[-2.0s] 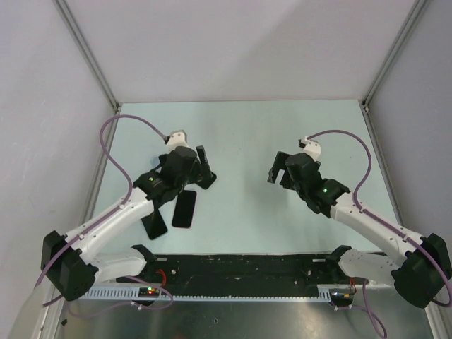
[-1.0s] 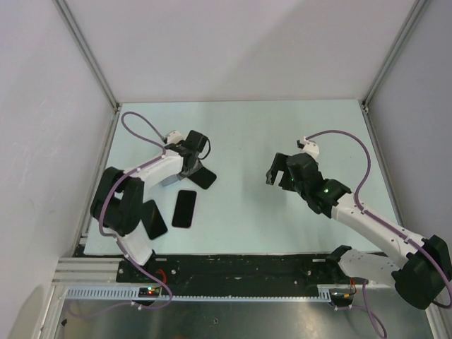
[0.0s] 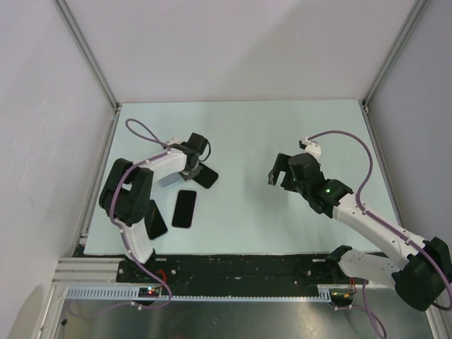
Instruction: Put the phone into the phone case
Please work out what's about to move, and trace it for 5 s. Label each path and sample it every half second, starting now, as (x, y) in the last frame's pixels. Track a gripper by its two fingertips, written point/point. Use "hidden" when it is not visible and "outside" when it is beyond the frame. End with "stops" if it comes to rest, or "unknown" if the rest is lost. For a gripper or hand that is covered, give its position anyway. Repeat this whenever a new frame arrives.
black phone case: (201, 174) (229, 187) (234, 193) stops
black phone with pink edge: (184, 209) (184, 209) (184, 209) (184, 209) (186, 208) (189, 206) (202, 204) stops
robot's left gripper: (190, 177)/(190, 177) (219, 186)/(219, 186) (208, 193)/(228, 185) (173, 200)/(196, 193) (174, 205)/(196, 200) (177, 204)/(195, 199) (192, 205)/(202, 198) (187, 208)/(207, 201) (190, 203)/(213, 204) (193, 201)/(215, 203) (194, 197)/(214, 197)
robot's right gripper: (271, 174)/(294, 179) (274, 174)/(297, 180) (275, 174)/(298, 180) (271, 176)/(294, 181) (267, 177)/(290, 181) (264, 180)/(286, 183) (236, 201)/(257, 199) (228, 202)/(248, 199) (237, 196)/(258, 194) (236, 201)/(256, 198) (232, 203)/(253, 200)

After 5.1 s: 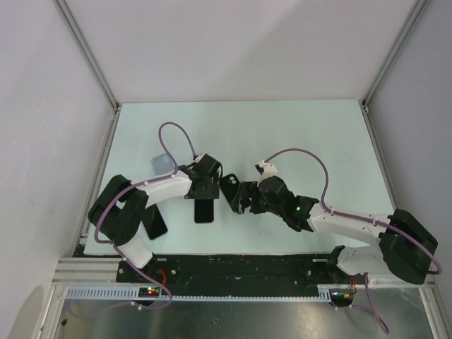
black phone case: (234, 193) (234, 193) (234, 193) (234, 193) (234, 193) (234, 193) (234, 193) (234, 193) (234, 194) (229, 202) (221, 212)
black phone with pink edge: (204, 205) (205, 205) (207, 207) (209, 208) (213, 205) (233, 188) (258, 179) (269, 179) (268, 179) (260, 183) (242, 193)
robot's left gripper: (195, 197)/(213, 196) (196, 197)/(213, 195) (201, 200)/(217, 196) (202, 202)/(218, 198) (198, 199)/(215, 194) (191, 176)/(207, 168) (209, 186)/(222, 182) (220, 190)/(229, 189) (222, 192)/(227, 191) (217, 199)/(217, 199) (211, 207)/(211, 207)
robot's right gripper: (232, 203)/(252, 201) (224, 209)/(243, 206) (209, 216)/(223, 212) (205, 218)/(215, 216) (211, 213)/(211, 213) (235, 198)/(236, 198) (265, 188)/(266, 188) (270, 189)/(271, 189) (270, 189)/(271, 189) (262, 192)/(263, 192) (243, 203)/(244, 203)

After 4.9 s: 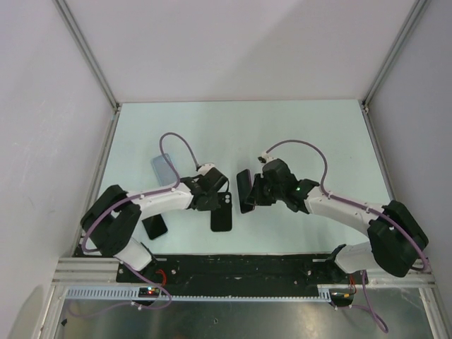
black phone with pink edge: (245, 191) (231, 199) (225, 207) (222, 210) stops
robot's left gripper: (212, 206)/(212, 206) (201, 205)/(209, 203) (199, 213)/(199, 213) (207, 212)/(207, 212) stops
robot's right gripper: (247, 201)/(248, 201) (234, 208)/(234, 208) (225, 216)/(226, 216) (222, 219)/(223, 219) (220, 219)/(221, 219) (222, 220)/(231, 221) (227, 214)/(235, 214) stops

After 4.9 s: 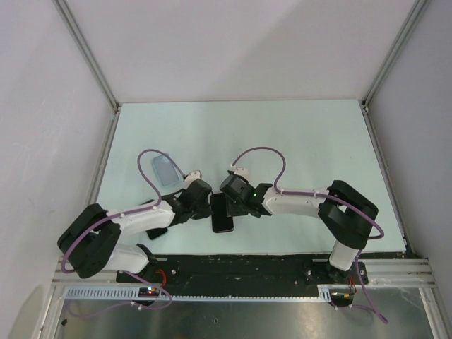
robot's left gripper: (209, 211)/(210, 211) (209, 216)/(209, 216) (213, 220)/(213, 220) (214, 222)/(214, 222) (214, 223)/(214, 223) (215, 224)/(215, 224) (215, 224)/(215, 224) (215, 224)/(215, 224) (209, 225)/(209, 225) (205, 201)/(205, 201) (205, 203)/(205, 203)
robot's right gripper: (227, 211)/(233, 211) (227, 213)/(235, 212) (229, 220)/(236, 219) (230, 220)/(236, 219) (234, 223)/(240, 222) (236, 223)/(237, 222) (236, 223)/(237, 223) (237, 224)/(237, 224) (239, 215)/(242, 215) (230, 189)/(234, 188) (228, 195)/(231, 194)

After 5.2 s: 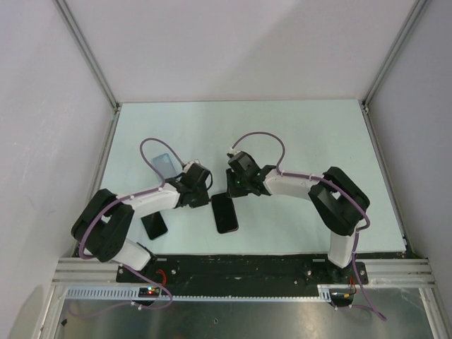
robot's right gripper: (228, 195)/(231, 194) (228, 193)/(230, 193) (228, 194)/(230, 193) (228, 193)/(229, 193) (218, 193)/(220, 193) (232, 182)/(240, 181) (236, 198)/(243, 197) (232, 200)/(236, 199) (231, 200)/(233, 199) stops

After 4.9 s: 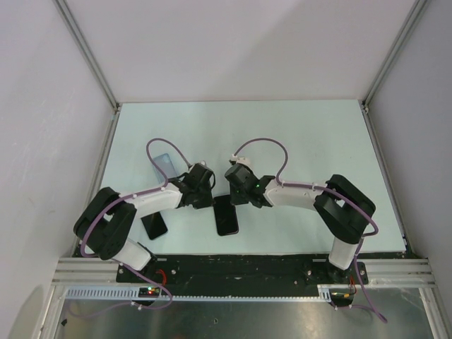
robot's left gripper: (212, 204)/(212, 204) (212, 205)/(212, 205) (212, 204)/(212, 204) (212, 204)/(212, 204) (211, 203)/(215, 202) (211, 203)/(217, 202) stops
robot's right gripper: (232, 201)/(233, 201) (232, 202)/(233, 202) (231, 201)/(231, 201) (223, 200)/(224, 199) (238, 205)/(243, 205) (239, 207)/(247, 207) (234, 200)/(242, 200) (231, 200)/(239, 200) (231, 199)/(235, 199) stops

